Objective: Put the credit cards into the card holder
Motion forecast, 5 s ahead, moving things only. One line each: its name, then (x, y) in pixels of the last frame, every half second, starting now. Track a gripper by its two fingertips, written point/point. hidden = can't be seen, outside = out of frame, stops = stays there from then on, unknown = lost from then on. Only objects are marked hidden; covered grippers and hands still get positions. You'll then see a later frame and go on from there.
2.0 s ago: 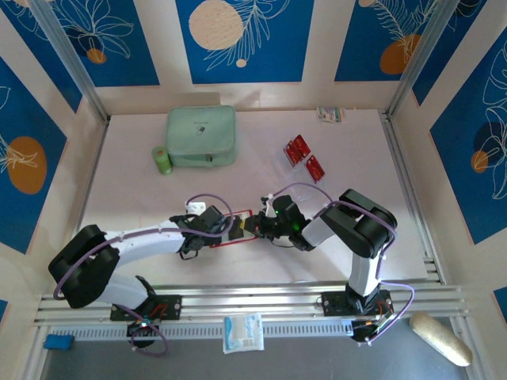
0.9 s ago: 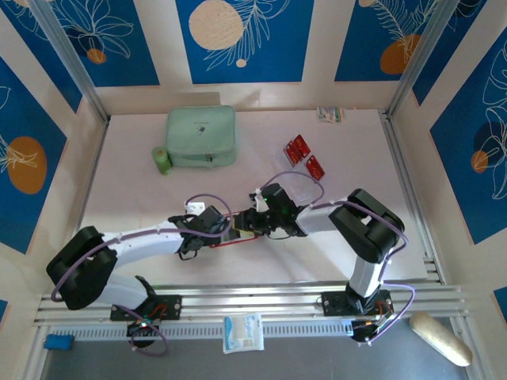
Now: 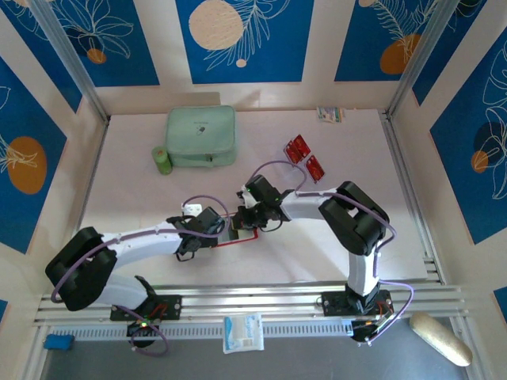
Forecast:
robot's left gripper: (178, 236)/(207, 234) (172, 231)/(201, 226) (171, 235)/(199, 230) (172, 236)/(200, 232) (172, 236)/(200, 232) (174, 234)/(202, 229) (177, 228)/(205, 224) (179, 228)/(207, 224) (182, 230)/(210, 226) stops
robot's right gripper: (234, 227)/(235, 227) (228, 226)/(229, 226) (231, 219)/(232, 219) (227, 224)/(228, 224) (224, 224)/(225, 224) (244, 213)/(256, 211) (258, 218)/(258, 218) (271, 222)/(278, 222) (261, 214)/(261, 214) (245, 226)/(246, 226) (242, 227)/(242, 227)

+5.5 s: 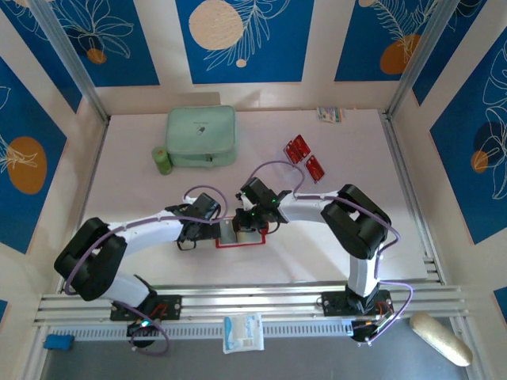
robot's left gripper: (184, 232)/(212, 229) (183, 230)/(211, 228) (182, 233)/(210, 231) (183, 233)/(210, 231) (182, 231)/(210, 228) (191, 220)/(218, 217) (207, 217)/(232, 214) (213, 221)/(236, 217) (214, 222)/(237, 218) (216, 222)/(239, 218) (223, 212)/(244, 207)
robot's right gripper: (235, 229)/(236, 229) (237, 223)/(238, 223) (240, 231)/(240, 231) (237, 235)/(238, 235) (240, 228)/(241, 228) (252, 228)/(252, 228) (256, 232)/(257, 232) stops

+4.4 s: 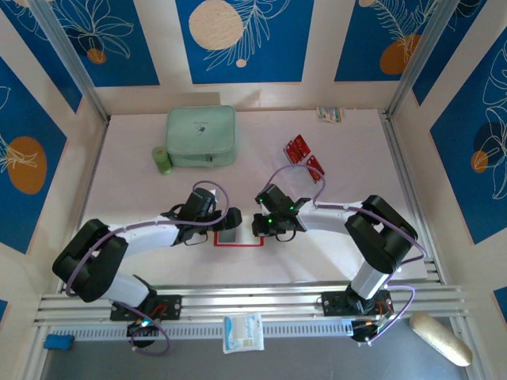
red card holder: (238, 231) (240, 230) (244, 230) (245, 229) (247, 228) stops
robot's left gripper: (215, 222)/(238, 218) (222, 214)/(243, 210) (225, 212)/(245, 206) (227, 212)/(246, 206) (234, 210)/(254, 205) (248, 215)/(268, 212) (249, 219)/(271, 216) (250, 215)/(273, 212) (233, 190)/(254, 183) (191, 195)/(214, 184) (177, 202)/(202, 191)
robot's right gripper: (257, 230)/(257, 230) (257, 230)/(257, 230) (264, 222)/(265, 222) (271, 226)/(275, 227) (268, 220)/(269, 221) (284, 204)/(296, 208) (311, 194)/(337, 205) (303, 204)/(325, 212) (269, 228)/(282, 229) (219, 219)/(222, 219) (244, 224)/(245, 224)

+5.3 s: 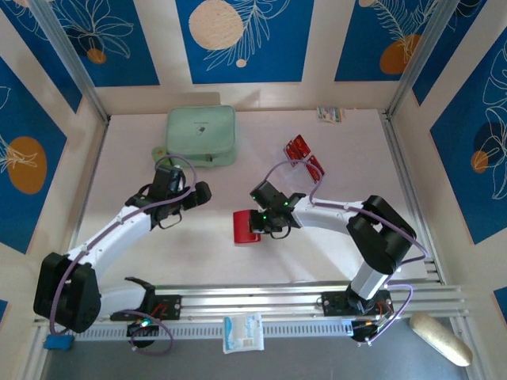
robot's left gripper: (180, 202)/(205, 192) (202, 209)/(227, 205) (213, 212)/(239, 214) (213, 214)/(239, 218) (212, 219)/(238, 225) stops
robot's right gripper: (254, 227)/(254, 227) (256, 229)/(256, 229) (256, 229)/(256, 229) (256, 229)/(256, 229) (259, 225)/(259, 225) (266, 218)/(275, 219) (264, 217)/(272, 218) (264, 219)/(270, 220) (266, 220)/(266, 220) (255, 221)/(256, 221) (251, 222)/(251, 222)

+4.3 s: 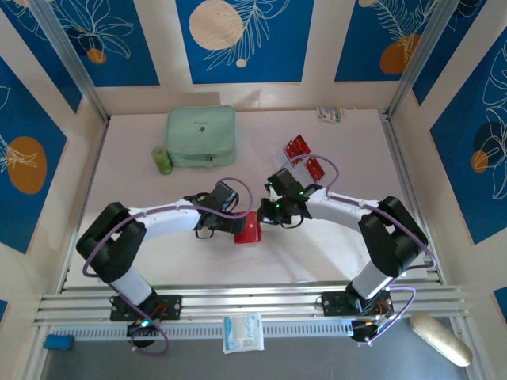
robot's right gripper: (260, 219)/(260, 219) (252, 222)/(252, 222) (250, 223)/(250, 223) (250, 224)/(251, 224) (250, 223)/(250, 223) (253, 219)/(254, 219) (251, 222)/(252, 222) (250, 224)/(251, 224) (251, 223)/(252, 223) (255, 220)/(255, 220) (252, 219)/(253, 219)

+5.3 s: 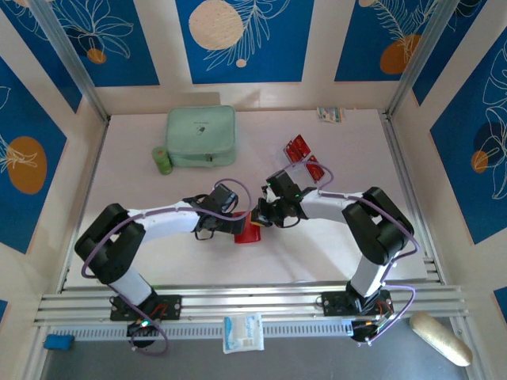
robot's right gripper: (252, 221)/(253, 221) (252, 222)/(252, 222) (252, 222)/(252, 222) (252, 223)/(252, 223) (251, 225)/(251, 225) (249, 223)/(250, 223) (247, 218)/(255, 220) (260, 208)/(270, 212) (257, 221)/(267, 223) (254, 219)/(263, 221) (259, 222)/(260, 222)

